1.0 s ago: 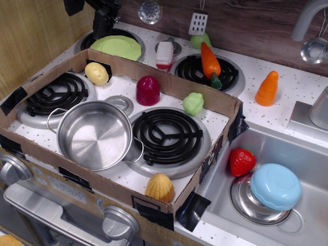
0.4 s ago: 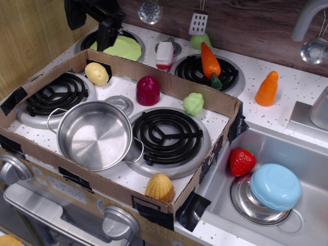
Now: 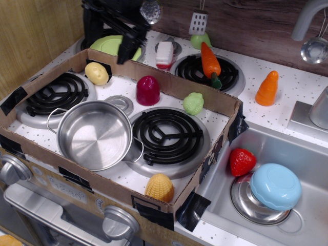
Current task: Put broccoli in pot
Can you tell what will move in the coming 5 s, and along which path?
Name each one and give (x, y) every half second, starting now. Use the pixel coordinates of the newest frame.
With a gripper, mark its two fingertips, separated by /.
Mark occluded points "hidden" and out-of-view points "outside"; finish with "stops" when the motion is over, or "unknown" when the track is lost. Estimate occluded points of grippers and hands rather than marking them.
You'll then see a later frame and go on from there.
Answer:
light green toy broccoli: (193, 104) (193, 104) (193, 104) (193, 104) (193, 104) (193, 104) (193, 104) (185, 94) (173, 78) (134, 74) (110, 90)
black robot gripper: (90, 46)/(120, 64) (119, 54)/(157, 68) (142, 66)/(179, 78) (158, 79)/(193, 92) (174, 92)/(208, 106) (177, 99)/(206, 111) (180, 105)/(204, 117) (173, 98)/(195, 111) (159, 82)/(182, 96) (119, 78)/(145, 93) (94, 94)/(123, 108)

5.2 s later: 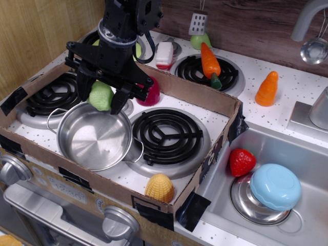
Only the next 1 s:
light green toy broccoli: (100, 96) (105, 141) (105, 154)
black robot gripper: (84, 101)/(114, 114) (86, 102)/(123, 119) (86, 96)/(124, 114)

